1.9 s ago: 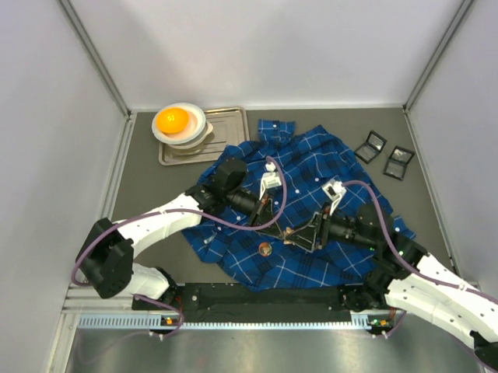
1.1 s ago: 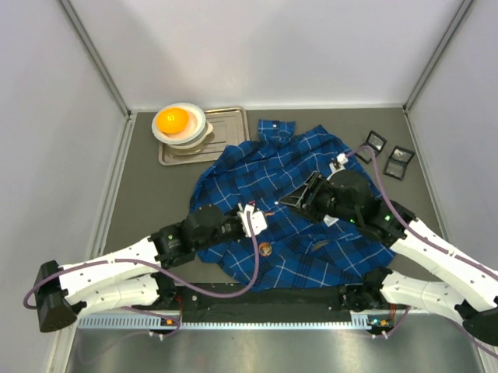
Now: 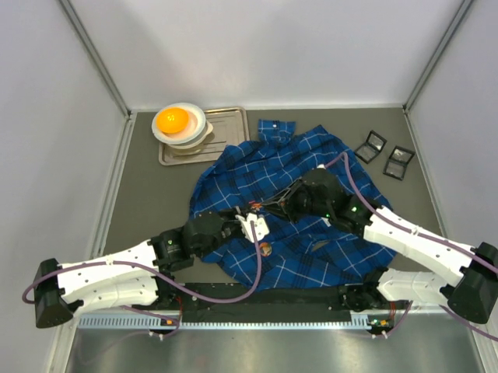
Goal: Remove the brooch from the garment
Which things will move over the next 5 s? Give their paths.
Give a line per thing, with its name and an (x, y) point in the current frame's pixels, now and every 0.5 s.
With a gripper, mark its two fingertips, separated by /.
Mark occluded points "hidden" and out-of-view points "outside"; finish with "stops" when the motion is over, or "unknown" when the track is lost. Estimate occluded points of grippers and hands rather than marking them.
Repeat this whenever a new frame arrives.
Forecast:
orange leaf brooch: (256, 206) (257, 207) (261, 208) (317, 206) (359, 199) (386, 182) (402, 164) (402, 164) (399, 162) stops
left gripper: (252, 210)/(251, 207) (253, 211)/(252, 209) (258, 216)/(252, 209) (253, 215)/(241, 203) (249, 210)/(229, 196) (245, 206)/(223, 191) (244, 204)/(223, 187) stops
right gripper: (264, 208)/(261, 204) (261, 208)/(260, 205) (266, 208)/(265, 206) (321, 206)/(321, 204) (364, 200)/(363, 198) (390, 184)/(390, 182) (405, 167)/(406, 165) (405, 167)/(405, 165) (402, 165)/(402, 163) stops

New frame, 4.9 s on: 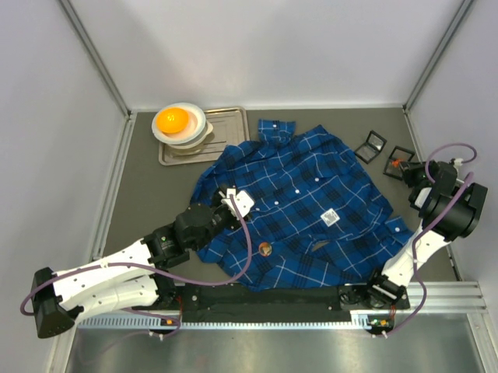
left gripper: (246, 203)/(224, 186) (246, 203)/(224, 186) (246, 203)/(224, 186) (246, 203)/(224, 186) (246, 203)/(224, 186) (246, 203)/(224, 186) (246, 203)/(224, 186) (250, 208)/(229, 186) (264, 223)/(263, 200) (244, 252)/(250, 241) (254, 251)/(259, 241)
right gripper: (400, 166)/(401, 163) (400, 166)/(401, 164) (400, 166)/(401, 164) (400, 163)/(401, 161) (398, 165)/(398, 163) (396, 169)/(399, 163) (396, 171)/(402, 163) (385, 172)/(392, 159) (291, 221)/(287, 213) (282, 253)/(283, 246) (287, 255)/(288, 249)

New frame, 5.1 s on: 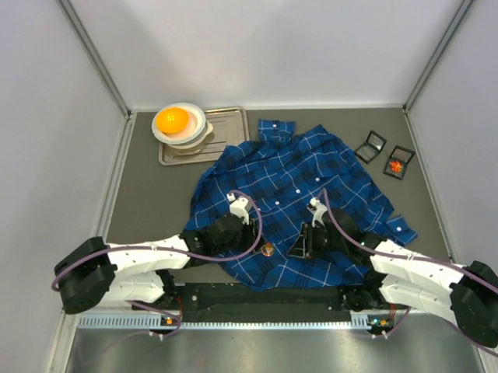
left gripper: (258, 250)/(261, 240) (258, 250)/(261, 242) (256, 251)/(260, 242) (255, 251)/(259, 242) (254, 250)/(258, 242) (254, 252)/(259, 243) (252, 257)/(256, 249) (250, 258)/(255, 250) (249, 257)/(256, 251) (248, 254)/(255, 248) (251, 249)/(258, 245)
right gripper: (288, 256)/(289, 249) (275, 254)/(277, 247) (272, 254)/(274, 247) (268, 254)/(271, 247) (263, 251)/(266, 246) (261, 252)/(263, 246) (260, 252)/(262, 247) (257, 250)/(260, 245) (256, 249)/(260, 244) (258, 250)/(261, 245) (273, 253)/(272, 246)

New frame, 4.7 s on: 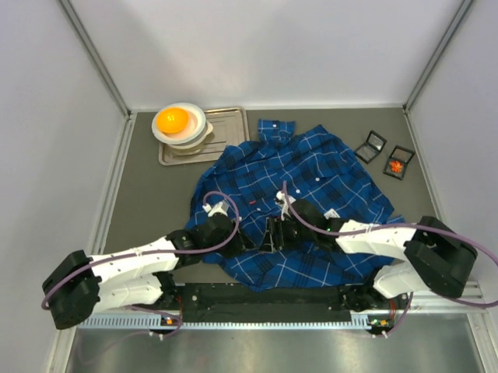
left gripper: (247, 252)/(254, 246) (254, 247)/(262, 244) (259, 243)/(268, 243) (260, 244)/(268, 244) (260, 246)/(267, 245) (259, 249)/(265, 248) (261, 249)/(266, 247) (266, 250)/(269, 247) (268, 250)/(271, 248) stops
right gripper: (259, 251)/(261, 246) (284, 254)/(281, 247) (306, 258)/(298, 248) (305, 259)/(298, 250) (292, 256)/(285, 248) (278, 248)/(273, 241) (273, 245)/(271, 239) (274, 248)/(272, 241) (273, 249)/(271, 242) (269, 248)/(267, 241) (267, 246)/(265, 239)

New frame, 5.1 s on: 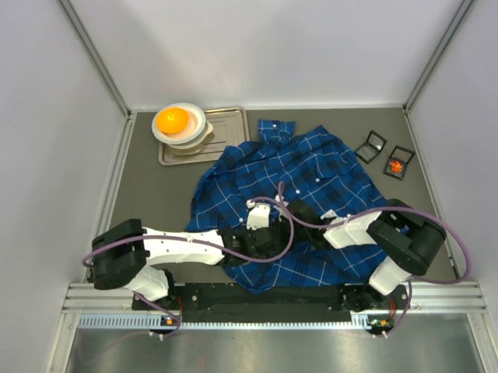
round button brooch: hidden hidden hidden hidden hidden hidden (257, 234) (279, 232) (285, 237) stops
left gripper: (270, 251)/(273, 249) (272, 249)/(275, 247) (275, 249)/(278, 246) (271, 252)/(273, 250) (265, 259)/(268, 256) (270, 250)/(272, 247) (254, 237)/(254, 234) (275, 235)/(275, 233) (281, 239)/(281, 237) stops
right gripper: (267, 246)/(265, 239) (268, 246)/(266, 239) (275, 251)/(272, 244) (282, 256)/(277, 247) (280, 249)/(275, 240) (285, 249)/(278, 239) (294, 255)/(282, 247) (284, 255)/(288, 243) (287, 251)/(291, 238) (287, 246)/(291, 236) (287, 244)/(290, 236)

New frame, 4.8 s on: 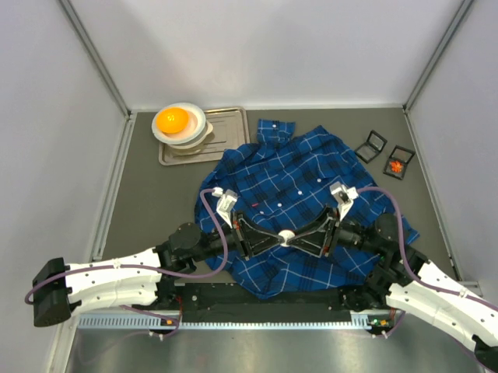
round button brooch: (286, 238) (285, 236) (284, 233) (283, 233) (283, 234) (284, 235) (284, 236) (285, 237) (286, 235) (282, 235) (276, 223)
left gripper: (282, 240)/(282, 238) (282, 239)/(282, 236) (281, 237)/(281, 234) (280, 236)/(280, 233) (280, 237)/(280, 235) (281, 238)/(281, 235) (281, 239)/(281, 236) (282, 239)/(282, 237) (282, 238)/(282, 236) (278, 237)/(278, 235) (272, 226)/(272, 223)
right gripper: (287, 244)/(290, 237) (286, 245)/(290, 235) (285, 245)/(290, 234) (283, 244)/(288, 234) (282, 242)/(287, 236) (282, 241)/(286, 237) (282, 242)/(286, 238) (283, 242)/(286, 239) (283, 240)/(286, 237) (286, 240)/(288, 237) (284, 225)/(282, 221)

